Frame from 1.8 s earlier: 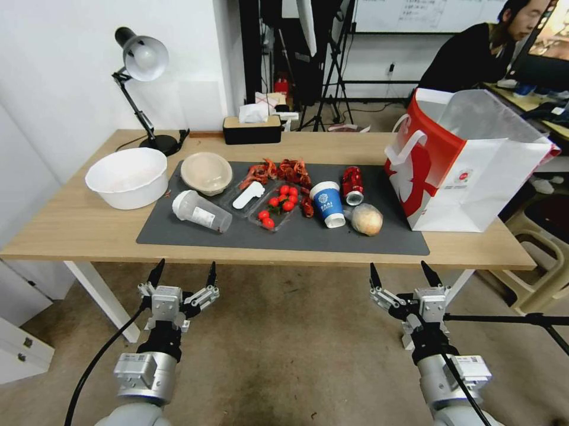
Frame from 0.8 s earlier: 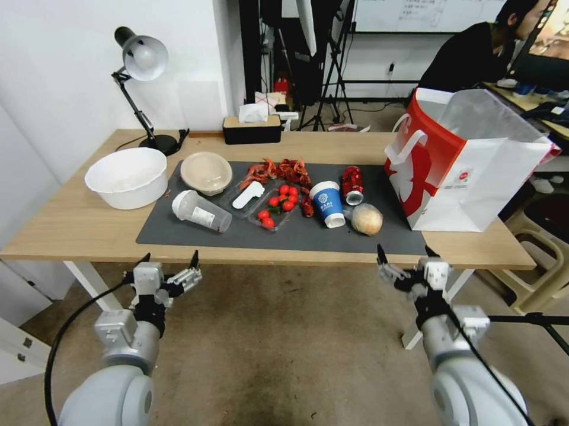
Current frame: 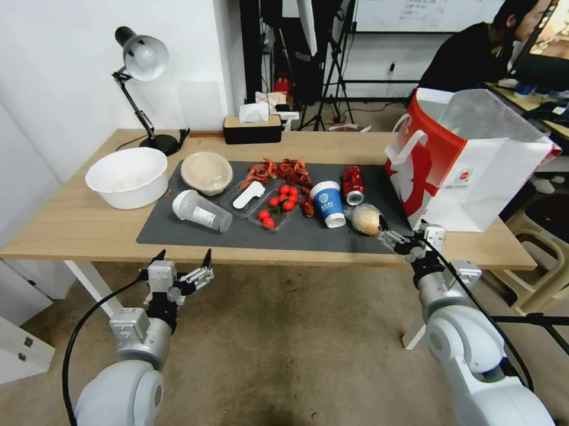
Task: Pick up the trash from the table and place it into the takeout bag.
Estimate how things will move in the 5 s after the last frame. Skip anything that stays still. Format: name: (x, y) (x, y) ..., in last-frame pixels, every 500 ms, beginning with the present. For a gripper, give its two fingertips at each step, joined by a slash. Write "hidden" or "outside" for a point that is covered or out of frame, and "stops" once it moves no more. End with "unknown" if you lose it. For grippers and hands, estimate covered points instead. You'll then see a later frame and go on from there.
bun in plastic wrap: (365, 218) (365, 218) (365, 218) (364, 217) (384, 153) (507, 75) (499, 105) hidden hidden hidden hidden
robot's right gripper: (423, 219)/(382, 215) (395, 217)/(359, 214) (379, 219)/(354, 217) (371, 220)/(363, 219) (379, 170)/(376, 170) (505, 72)/(502, 71) (512, 114)/(502, 109) (521, 128)/(488, 115) (525, 91)/(482, 71) (439, 137)/(392, 140) (421, 238)/(374, 241)

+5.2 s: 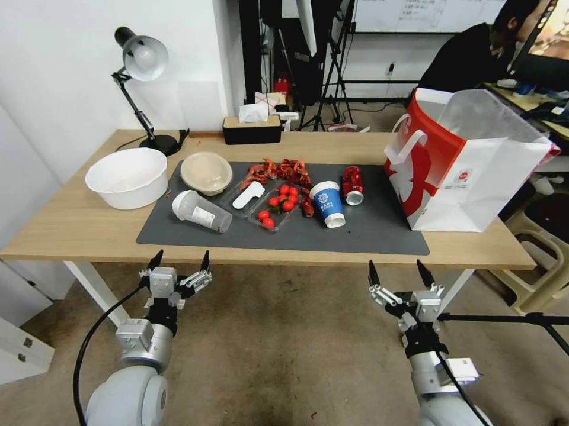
blue paper cup: (328, 203) (328, 203) (328, 203) (328, 203) (328, 202) (332, 201) (379, 131) (484, 95) (490, 103) hidden hidden
robot's right gripper: (420, 255)/(374, 256) (413, 251)/(368, 250) (379, 212)/(343, 209) (348, 208)/(315, 204) (341, 214)/(319, 212) (335, 214)/(330, 213) (368, 155)/(366, 155) (507, 94)/(506, 94) (505, 115)/(486, 107) (523, 90)/(483, 71) (485, 81)/(442, 69)

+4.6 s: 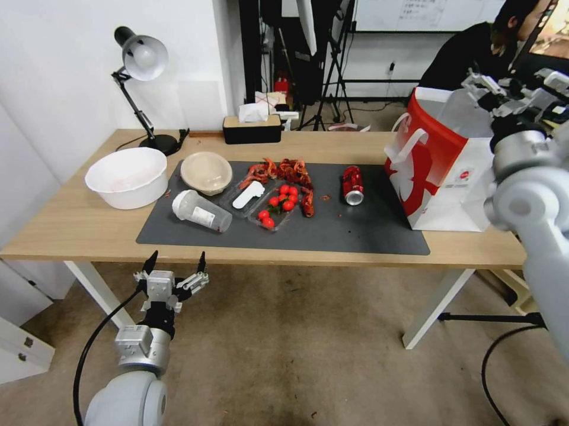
red soda can: (352, 185) (352, 185) (352, 185) (352, 185) (352, 185) (352, 185) (352, 185) (352, 181) (387, 128) (460, 83) (482, 108)
robot's right gripper: (522, 80)/(481, 59) (460, 102)/(416, 97) (415, 224)/(370, 225) (409, 256)/(365, 254) (408, 219)/(368, 212) (379, 191)/(344, 185) (371, 193)/(339, 187) (365, 197)/(348, 193) (361, 191)/(343, 188) (486, 89)/(460, 83) (513, 122)/(473, 107)

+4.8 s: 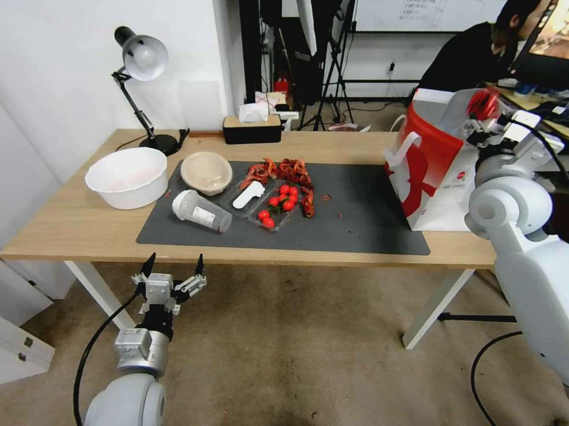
clear plastic cup with lid: (201, 211) (201, 211) (201, 211) (201, 211) (201, 211) (201, 211) (201, 211) (201, 211) (202, 209) (193, 206) (180, 198)
robot's left gripper: (157, 255)/(202, 255) (156, 254)/(201, 255) (159, 255)/(204, 256) (159, 256)/(204, 258) (161, 256)/(205, 257) (179, 240)/(220, 236) (201, 230)/(234, 215) (197, 228)/(229, 213) (197, 222)/(229, 208) (191, 220)/(223, 207) (178, 216)/(199, 207)
robot's right gripper: (508, 122)/(478, 111) (514, 100)/(471, 80) (423, 153)/(377, 158) (428, 242)/(380, 244) (428, 271)/(381, 269) (430, 266)/(382, 265) (430, 262)/(382, 260) stops

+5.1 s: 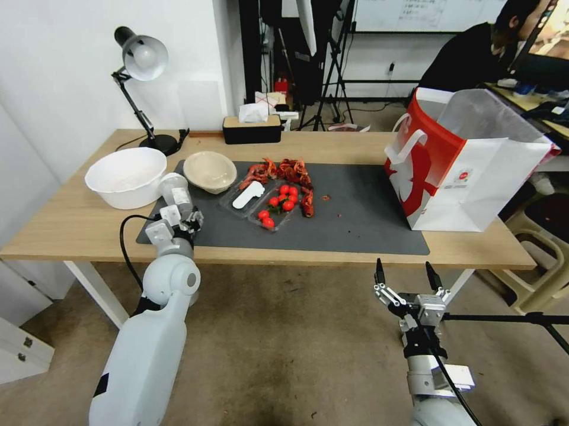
clear plastic cup with lid: (177, 196) (178, 191) (205, 162) (280, 106) (360, 94) (439, 82) (493, 82) hidden hidden hidden hidden
robot's left gripper: (176, 216)/(197, 207) (175, 216)/(194, 209) (194, 185)/(214, 183) (260, 133)/(281, 137) (360, 102)/(382, 107) (434, 94)/(461, 102) (464, 102)/(492, 110) (451, 110)/(488, 123) (404, 91)/(450, 102) (307, 117)/(343, 123) (240, 143)/(274, 147)

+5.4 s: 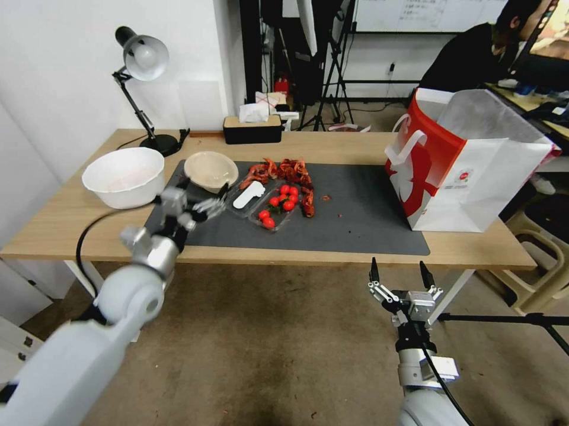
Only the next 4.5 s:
robot's left gripper: (194, 174)/(230, 179) (160, 223)/(201, 227) (150, 248)/(193, 251) (156, 243)/(198, 247) (174, 206)/(213, 218) (177, 182)/(210, 201) (188, 171)/(217, 193) (194, 171)/(215, 191) (197, 173)/(211, 188) (200, 179)/(206, 186)

